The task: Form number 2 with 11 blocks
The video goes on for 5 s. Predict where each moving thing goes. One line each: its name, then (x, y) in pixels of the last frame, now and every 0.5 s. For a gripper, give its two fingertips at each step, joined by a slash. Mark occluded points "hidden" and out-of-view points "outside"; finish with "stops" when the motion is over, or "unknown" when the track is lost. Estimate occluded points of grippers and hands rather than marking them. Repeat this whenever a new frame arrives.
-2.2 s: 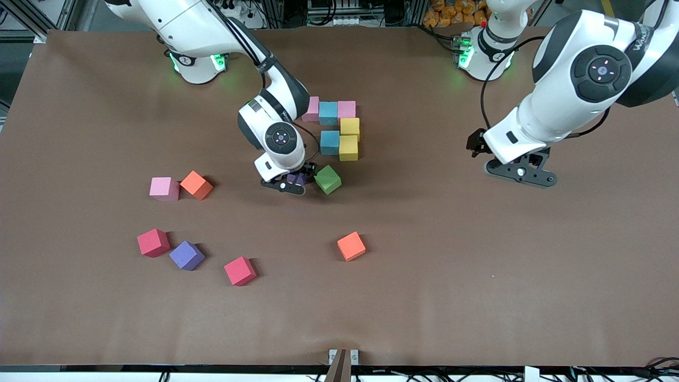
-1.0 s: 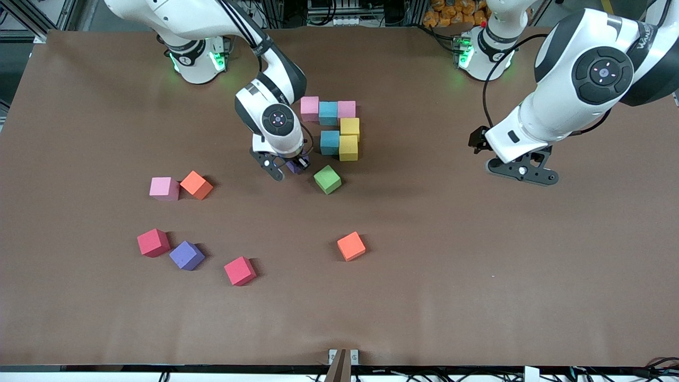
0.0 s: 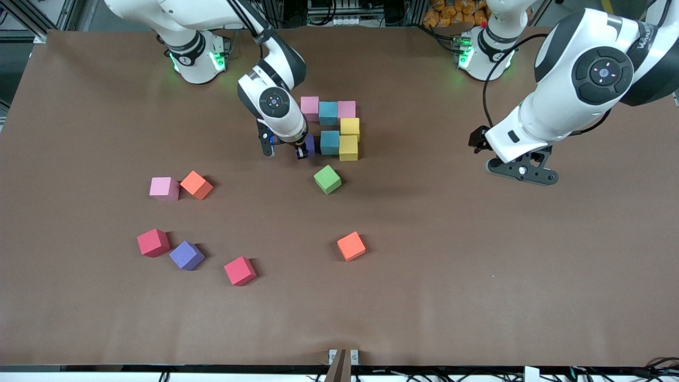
robot's left gripper: (477, 151)/(515, 159) (477, 151)/(515, 159) (462, 166)/(499, 176) (419, 169)/(452, 184) (369, 183)/(400, 199) (354, 194)/(384, 205) (340, 187)/(368, 200) (333, 182)/(360, 196) (332, 182)/(358, 196) (324, 176)/(348, 192) (319, 168)/(341, 184)
robot's right gripper: (300, 138)/(304, 152) (302, 139)/(304, 152) (304, 138)/(306, 152) (305, 140)/(307, 153) (307, 139)/(308, 153) (308, 139)/(309, 153) (308, 139)/(309, 153) (307, 132)/(309, 157) (306, 131)/(309, 156) (285, 141)/(293, 166) (239, 157)/(254, 181)

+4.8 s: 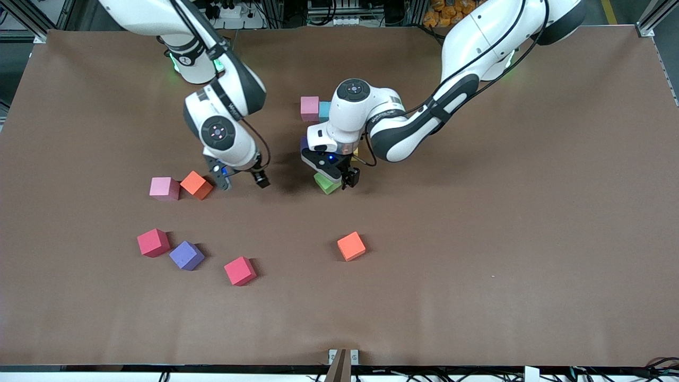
orange block: (196, 185) (196, 185) (196, 185) (196, 185) (196, 185) (197, 185) (197, 185) (197, 185) (197, 186) (201, 186) (222, 185)
robot's left gripper: (320, 171)/(343, 187) (320, 168)/(341, 184) (320, 170)/(341, 186) (320, 171)/(341, 186) (319, 171)/(341, 186) (314, 170)/(336, 185) (310, 172)/(332, 187) (308, 174)/(329, 188) (312, 178)/(332, 191) (314, 181)/(328, 190) (316, 187)/(330, 194)
robot's right gripper: (253, 154)/(265, 179) (212, 161)/(232, 182) (186, 169)/(212, 182) (178, 182)/(204, 189) (181, 180)/(207, 187) (178, 179)/(203, 187) (177, 180)/(203, 188) (181, 180)/(206, 188) (182, 178)/(207, 185) (190, 180)/(205, 184) (212, 180)/(229, 180)

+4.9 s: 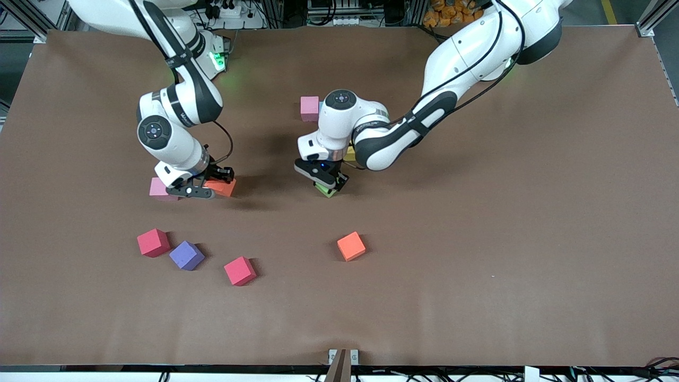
green block: (329, 184) (328, 193) (318, 183) (314, 179) (314, 177) (312, 173) stops
orange block: (221, 185) (229, 186) (245, 186) (230, 192) stops
robot's left gripper: (315, 185)/(329, 192) (317, 198)/(333, 202) (308, 187)/(324, 189) (305, 185)/(320, 185) (306, 183)/(321, 182) (304, 180)/(318, 179) (301, 176)/(316, 175) stops
robot's right gripper: (211, 179)/(228, 180) (216, 183)/(232, 181) (237, 182)/(253, 178) (216, 191)/(231, 186) stops

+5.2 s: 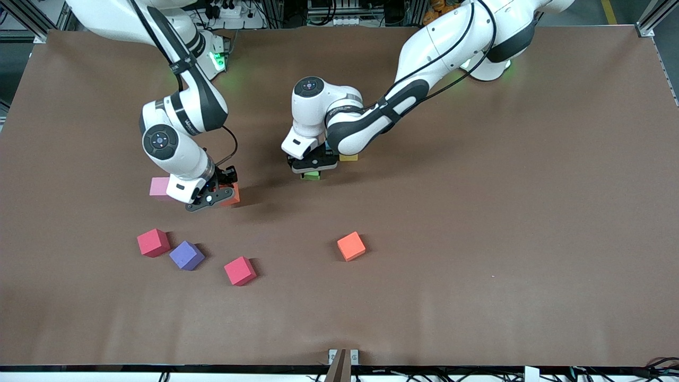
orange block: (228, 193) (228, 193) (228, 193) (228, 193) (228, 193) (228, 194) (232, 194) (239, 194) (251, 190) (269, 183) (302, 176)
robot's left gripper: (302, 175)/(317, 173) (302, 173)/(318, 171) (303, 171)/(326, 167) (301, 171)/(327, 168) (301, 173)/(327, 170) (300, 174)/(326, 172) (296, 174)/(323, 172) (295, 174)/(322, 172) (295, 174)/(322, 173) (297, 158)/(326, 160) (319, 153)/(350, 157)
robot's right gripper: (215, 192)/(231, 186) (215, 192)/(231, 186) (215, 192)/(231, 186) (215, 192)/(231, 186) (215, 192)/(231, 186) (215, 193)/(231, 187) (216, 194)/(232, 188) (224, 194)/(240, 188) (239, 188)/(255, 183) (255, 178)/(271, 176) (292, 165)/(308, 165)

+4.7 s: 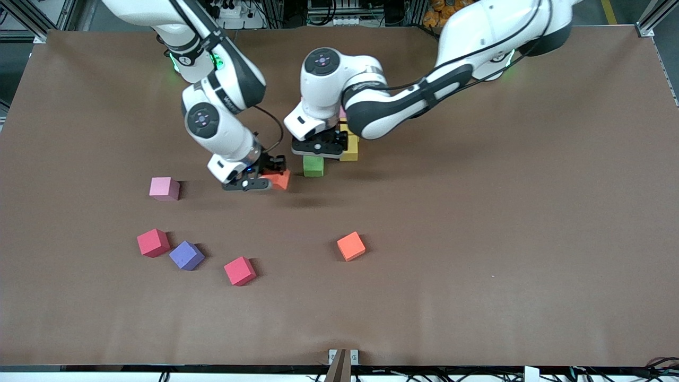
orange block: (277, 179) (322, 174) (341, 168) (330, 167) (323, 175) (315, 191) (308, 195) (304, 190) (303, 186) (306, 182) (309, 180)
robot's left gripper: (304, 151)/(334, 153) (337, 157)/(368, 163) (376, 188)/(409, 195) (408, 228)/(442, 236) (392, 241)/(421, 260) (366, 233)/(390, 257) (347, 233)/(368, 257) (342, 231)/(361, 255) stops
robot's right gripper: (265, 173)/(281, 172) (311, 167)/(327, 168) (333, 160)/(348, 162) (319, 162)/(334, 164) (315, 166)/(330, 168) (306, 187)/(322, 188) (298, 194)/(314, 192) (292, 188)/(307, 185) (295, 184)/(311, 181) stops

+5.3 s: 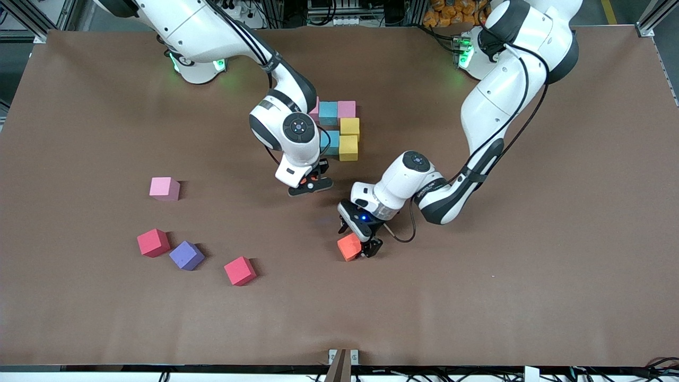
orange block: (351, 246) (348, 245) (345, 245) (330, 235) (322, 220) (315, 210) (303, 205) (317, 182) (344, 164) (352, 173) (342, 171)
robot's left gripper: (340, 234)/(356, 257) (341, 240)/(351, 255) (338, 240)/(347, 255) (321, 228)/(328, 243) (316, 213)/(322, 228) (308, 204)/(315, 220) (294, 199)/(306, 215) (310, 173)/(322, 188) (341, 155)/(348, 172) (346, 165)/(347, 183) (338, 163)/(336, 179)
robot's right gripper: (298, 180)/(313, 176) (294, 180)/(318, 174) (291, 183)/(318, 178) (258, 188)/(288, 188) (204, 220)/(234, 212) (188, 253)/(216, 237) (176, 259)/(203, 241) (172, 265)/(198, 247) (163, 270)/(189, 251) stops

